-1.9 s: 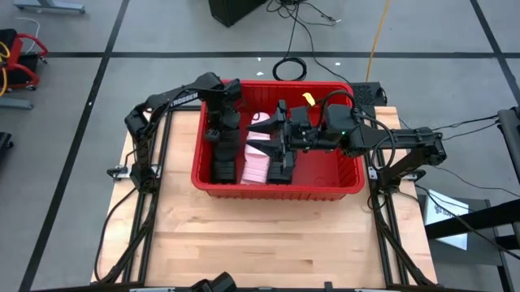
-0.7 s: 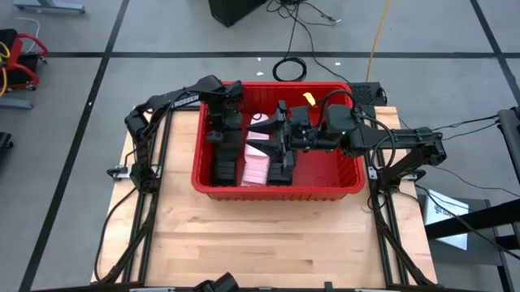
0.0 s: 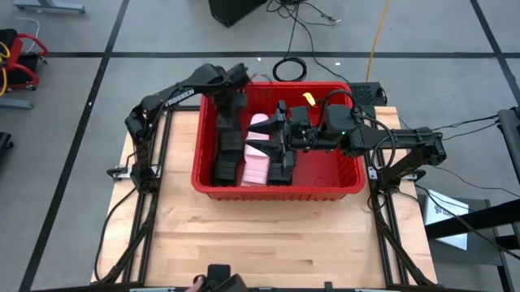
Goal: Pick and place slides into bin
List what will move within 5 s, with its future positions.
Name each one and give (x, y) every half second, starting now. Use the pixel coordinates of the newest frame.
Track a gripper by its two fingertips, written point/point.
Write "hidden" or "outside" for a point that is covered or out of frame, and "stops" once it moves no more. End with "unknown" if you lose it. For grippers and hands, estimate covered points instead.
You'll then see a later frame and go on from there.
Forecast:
left gripper: (227, 130)/(234, 116) (226, 109)/(232, 93) (216, 92)/(217, 78) (213, 105)/(211, 91) (220, 129)/(220, 112) (217, 125)/(216, 108) (215, 125)/(213, 108) (194, 133)/(193, 118) (162, 132)/(162, 119) (146, 130)/(147, 118) (140, 129)/(141, 118)
right gripper: (245, 142)/(245, 127) (249, 135)/(249, 121) (249, 135)/(249, 121) (249, 139)/(248, 125) (268, 138)/(264, 125) (306, 131)/(302, 118) (340, 127)/(335, 115) (359, 128)/(355, 118) (378, 128)/(374, 120) (383, 132)/(380, 124) (382, 135)/(379, 128)

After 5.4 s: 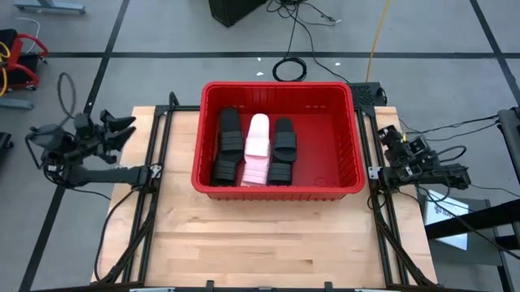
left gripper: (136, 128)/(136, 118) (147, 130)/(147, 119) (151, 136)/(154, 125) (161, 141)/(164, 132) (176, 151)/(179, 141) (190, 158)/(192, 149) (194, 160)/(196, 151) stops
right gripper: (380, 138)/(378, 131) (380, 138)/(378, 131) (380, 138)/(377, 131) (376, 140)/(373, 133) (369, 145)/(365, 136) (351, 155)/(347, 144) (345, 161)/(342, 149) (341, 165)/(339, 154) (338, 169)/(336, 158) stops

